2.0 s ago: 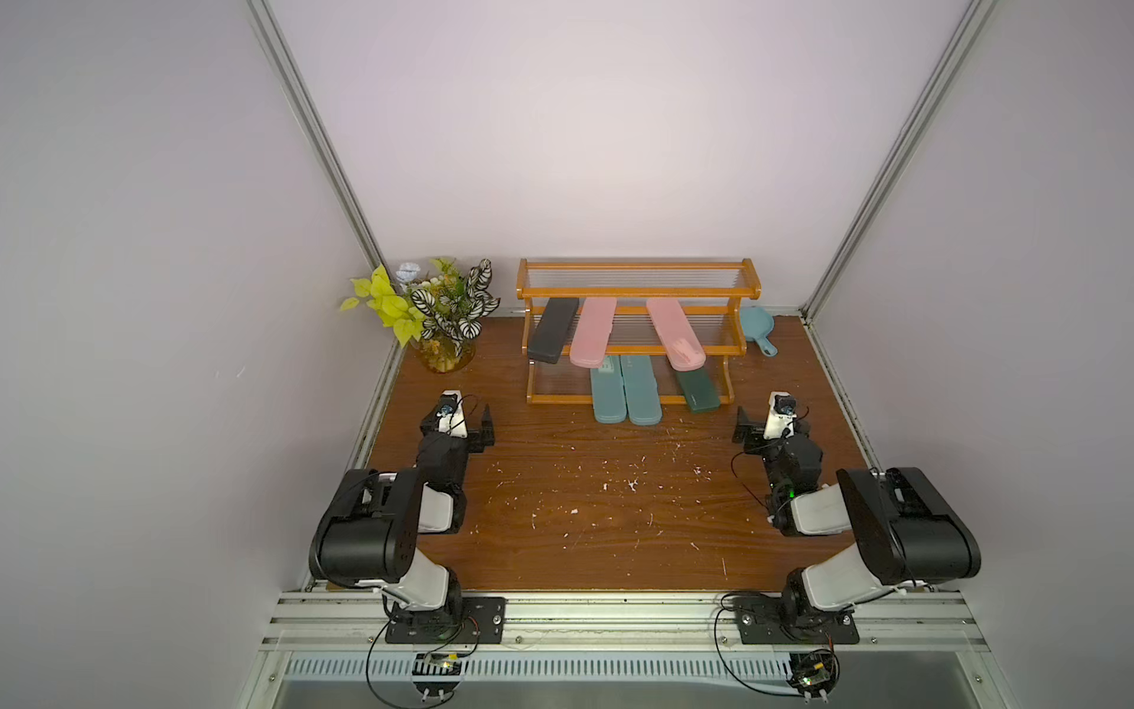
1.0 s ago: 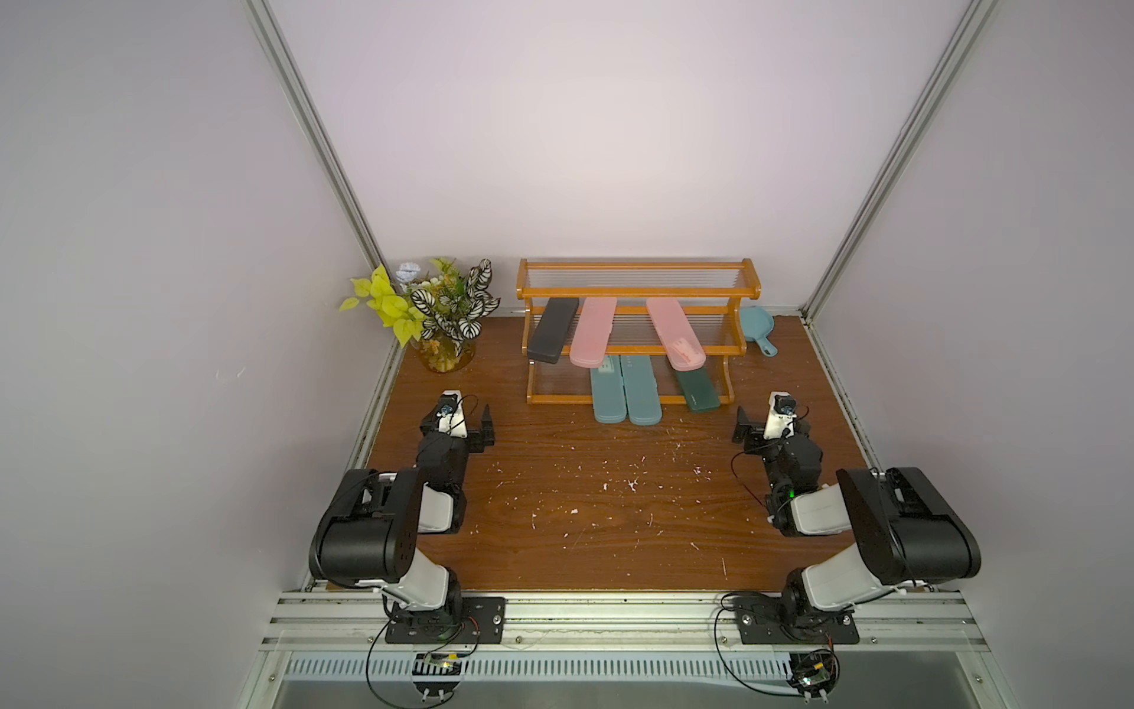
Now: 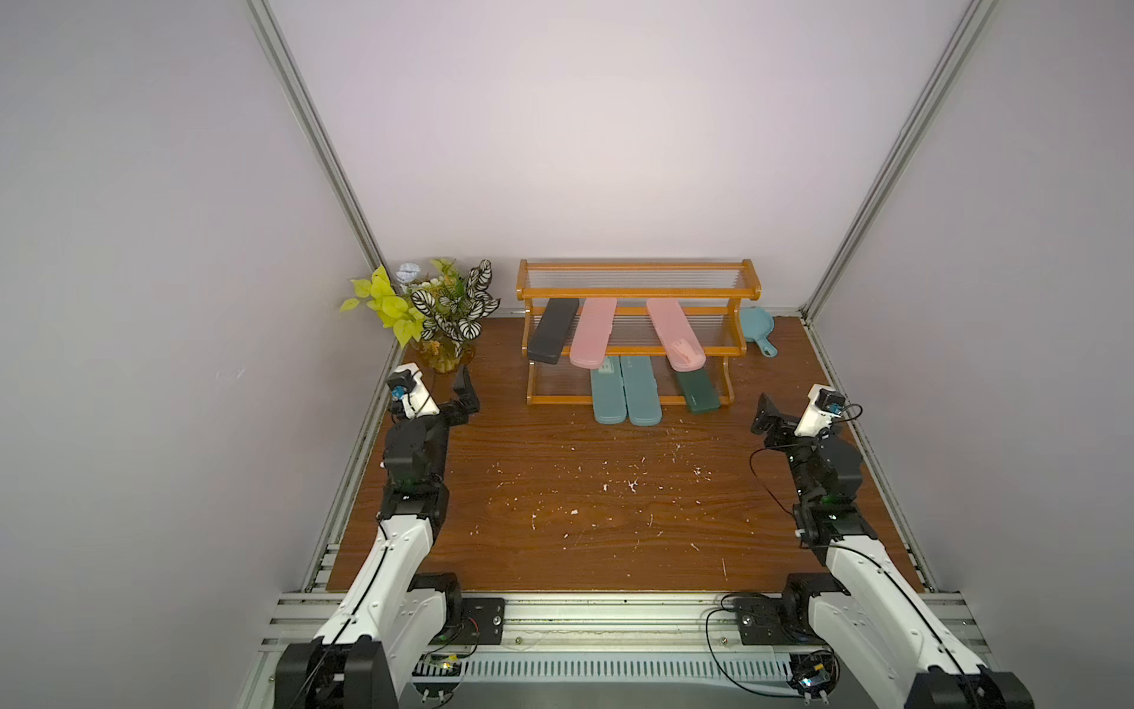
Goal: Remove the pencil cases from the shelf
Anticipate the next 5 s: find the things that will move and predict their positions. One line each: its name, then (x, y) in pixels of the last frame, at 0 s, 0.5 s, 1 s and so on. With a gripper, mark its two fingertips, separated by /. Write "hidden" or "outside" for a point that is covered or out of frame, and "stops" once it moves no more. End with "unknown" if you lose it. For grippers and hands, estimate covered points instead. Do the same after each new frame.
robot's left gripper: (418, 377)/(462, 366) (458, 351)/(498, 343) (498, 340)/(536, 335) (519, 326)/(556, 322) (530, 333)/(568, 330) (535, 336)/(571, 334) (538, 336)/(575, 338) (535, 338)/(571, 341) (530, 348)/(565, 352) stops
robot's right gripper: (763, 394)/(807, 403) (730, 392)/(766, 400) (709, 405)/(741, 413) (711, 405)/(744, 414) stops

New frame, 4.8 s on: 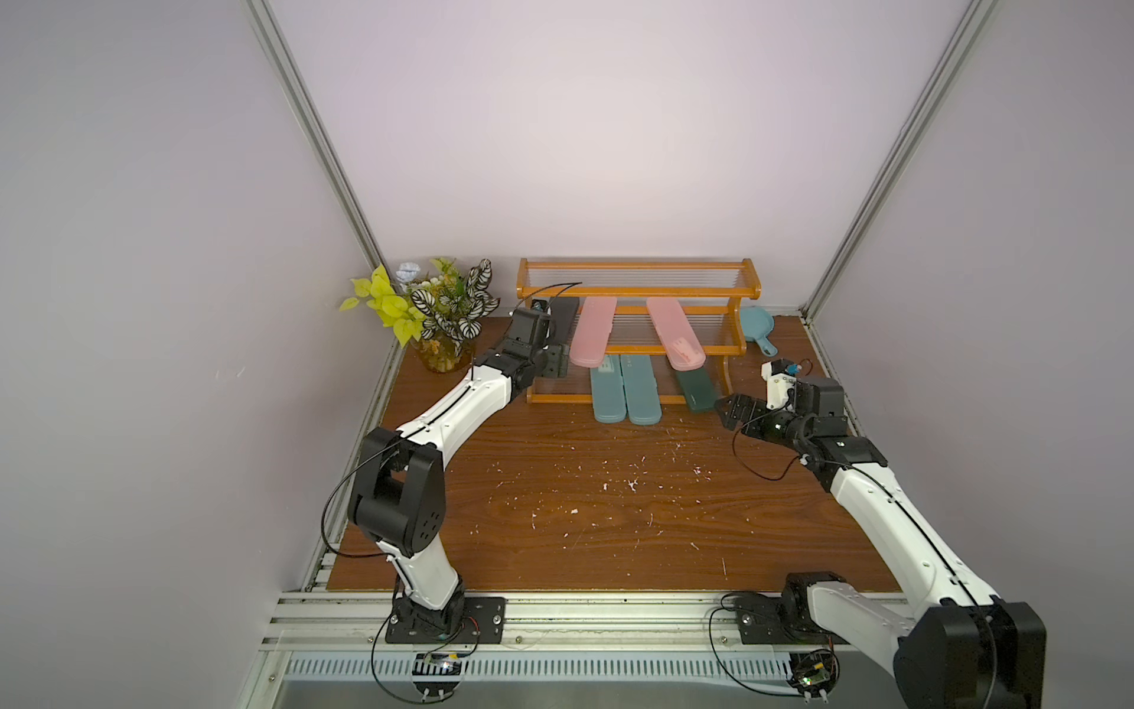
black pencil case: (556, 330) (558, 330) (558, 330) (558, 331) (556, 343) (551, 373) (544, 425) (535, 449) (530, 461) stops
robot's left gripper: (530, 351)/(564, 354) (535, 339)/(569, 343) (539, 343)/(569, 347) (541, 343)/(566, 346) (535, 357)/(561, 360) (529, 395)/(557, 400) (525, 449)/(553, 453) (519, 474)/(547, 475) (517, 485)/(543, 486) (518, 490)/(545, 491) (513, 482)/(553, 483)

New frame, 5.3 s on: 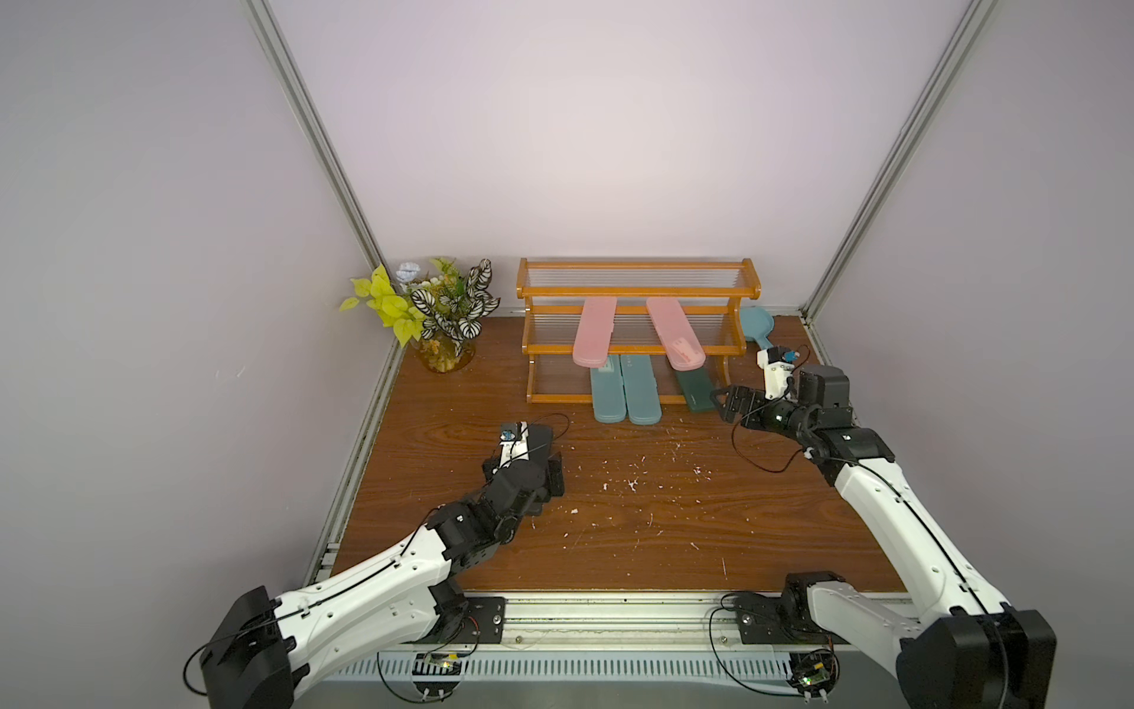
pink pencil case: (675, 333) (675, 333) (675, 333) (674, 333) (672, 333) (670, 333) (671, 333) (677, 345) (663, 387) (636, 440) (615, 466)
robot's left gripper: (516, 456)/(560, 455) (517, 446)/(562, 447) (519, 444)/(565, 448) (516, 442)/(562, 446) (514, 441)/(559, 445) (512, 440)/(558, 444) (510, 439)/(556, 443) (510, 437)/(556, 441) (511, 426)/(557, 429) (499, 429)/(544, 425) (487, 443)/(532, 436)
robot's right gripper: (712, 393)/(746, 399) (692, 373)/(728, 369) (677, 356)/(714, 344) (669, 347)/(705, 335) (664, 347)/(697, 336) (661, 343)/(691, 333) (663, 345)/(693, 336) (672, 362)/(704, 352) (662, 416)/(693, 401) (635, 470)/(664, 450) (616, 495)/(644, 475)

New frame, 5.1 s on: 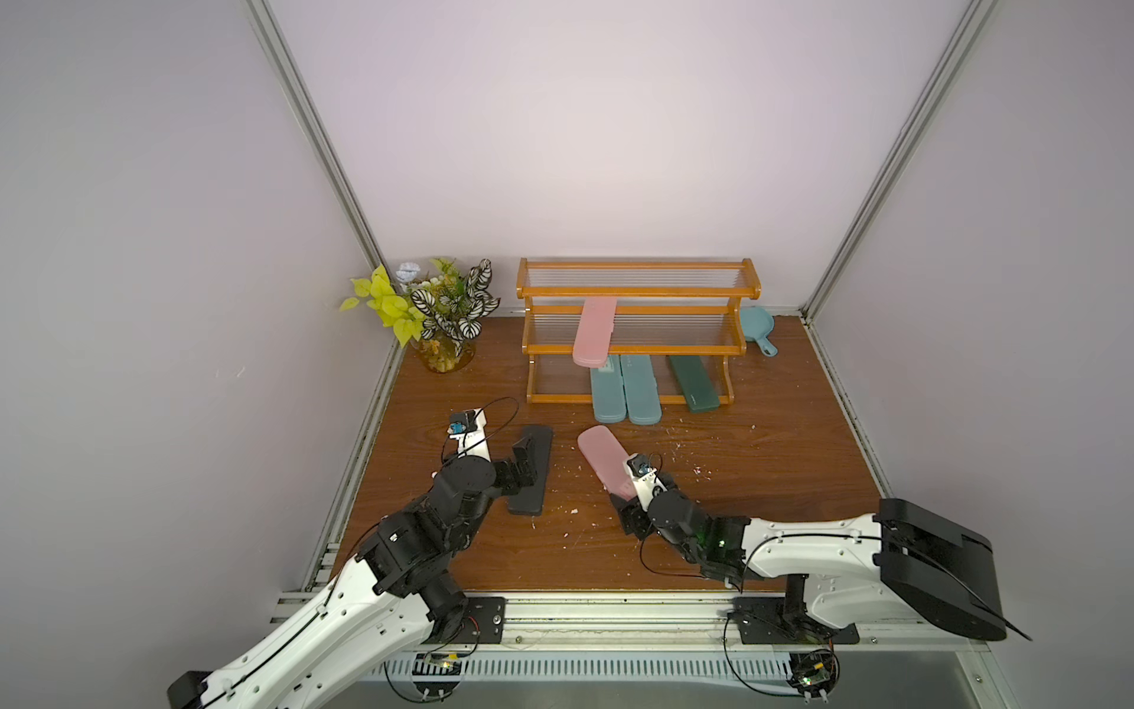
pink pencil case: (611, 470) (587, 474) (578, 481) (569, 482) stops
robot's left gripper: (486, 445)/(531, 438) (484, 452)/(528, 447) (481, 458)/(525, 454) (480, 463)/(524, 460) (494, 448)/(539, 449) (533, 418)/(580, 419) (555, 368)/(598, 364) (568, 343)/(610, 345) (570, 341)/(610, 346) (574, 346)/(612, 352) (578, 345)/(609, 350)
robot's right gripper: (611, 497)/(641, 477) (577, 496)/(610, 482) (568, 498)/(601, 489) (546, 502)/(589, 492) (569, 474)/(613, 468) (653, 444)/(693, 445) (674, 451)/(714, 449) (682, 448)/(724, 450) stops

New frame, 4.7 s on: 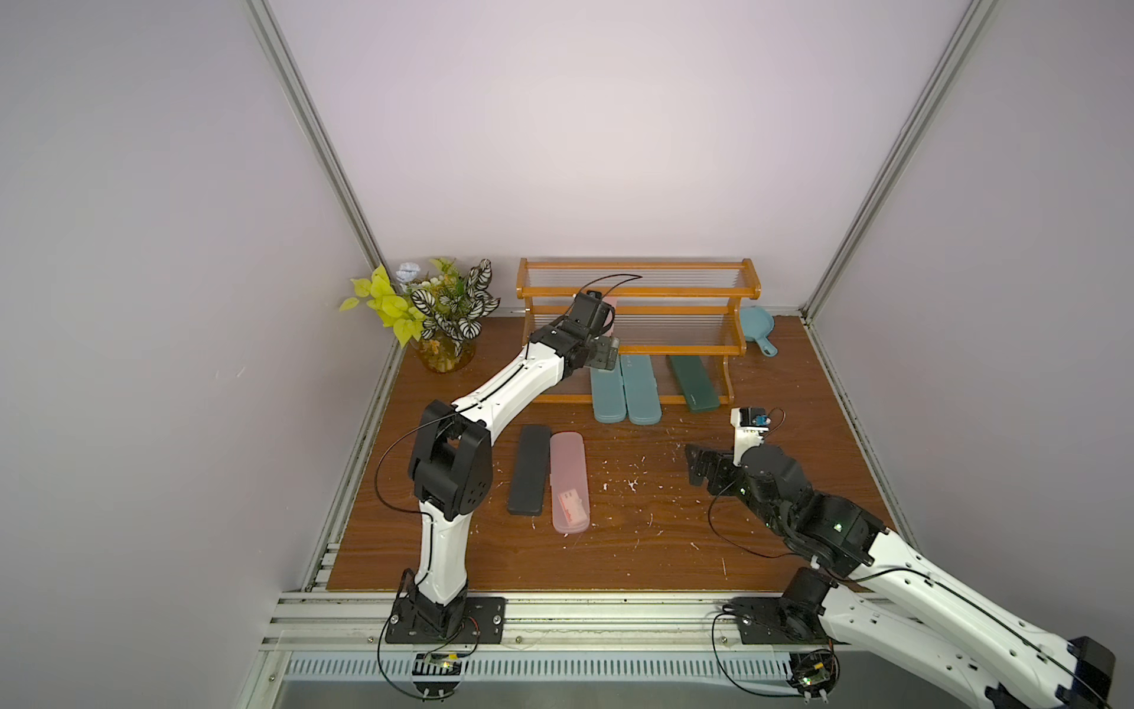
pink pencil case: (599, 331) (599, 331) (591, 346) (590, 383) (596, 427) (603, 468) (612, 483) (610, 487) (595, 487) stops
robot's left gripper: (575, 345)/(611, 351) (580, 345)/(607, 350) (578, 363)/(606, 367) (566, 406)/(596, 409) (577, 458)/(608, 460) (591, 499)/(621, 499) (604, 514)/(634, 515) (602, 515)/(631, 515) (580, 512)/(611, 512) (579, 504)/(620, 506) (564, 479)/(610, 482)
robot's right gripper: (687, 447)/(730, 448) (689, 448)/(733, 449) (690, 447)/(733, 449) (691, 445)/(735, 447) (698, 431)/(744, 436) (706, 425)/(754, 433) (715, 426)/(763, 436) (723, 429)/(772, 440) (724, 431)/(772, 442) (711, 438)/(758, 445) (706, 424)/(744, 432)

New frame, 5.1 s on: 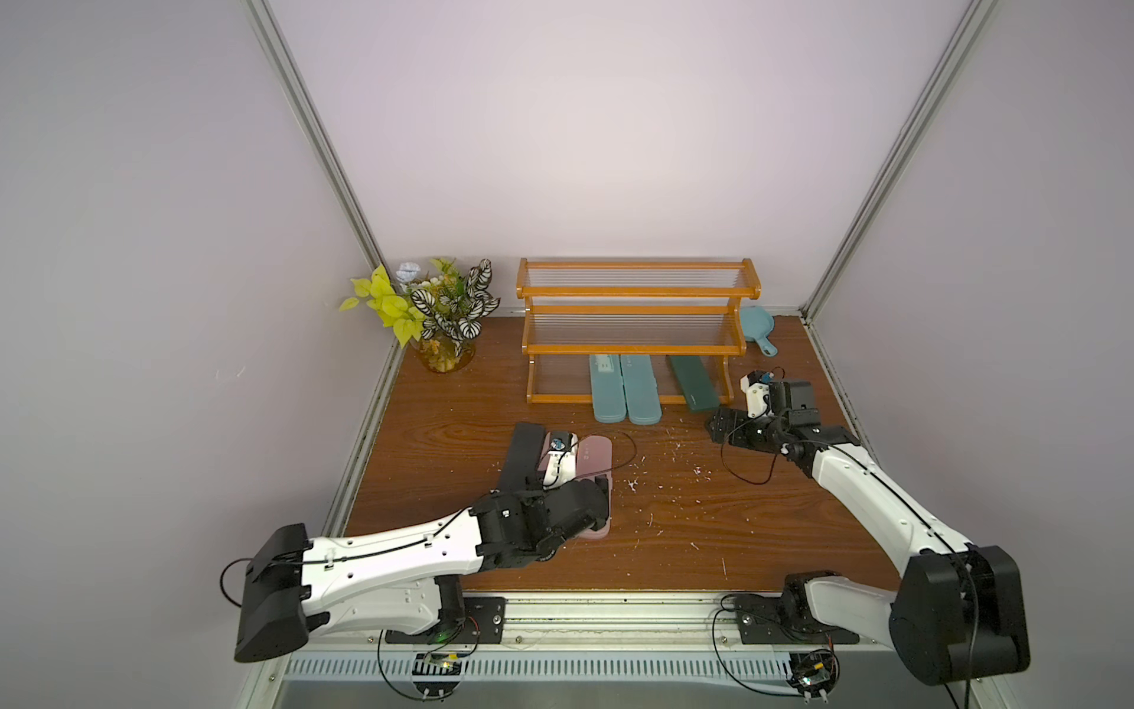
dark green pencil case: (693, 379) (693, 379) (692, 379) (691, 379) (686, 379) (681, 379) (681, 382) (687, 398) (686, 429) (669, 461) (652, 475)
robot's left gripper: (558, 476)/(604, 478) (537, 474)/(583, 476) (532, 472)/(579, 473) (528, 472)/(575, 473) (526, 471)/(573, 471) (523, 470)/(570, 470) (519, 468)/(566, 468) (515, 466)/(563, 465) stops
robot's right gripper: (706, 422)/(743, 429) (700, 406)/(734, 407) (694, 403)/(725, 402) (683, 404)/(715, 402) (678, 396)/(711, 393) (675, 395)/(706, 392) (675, 396)/(703, 393) (680, 415)/(710, 413) (687, 455)/(717, 453) (662, 492)/(692, 487) (642, 506)/(674, 502)

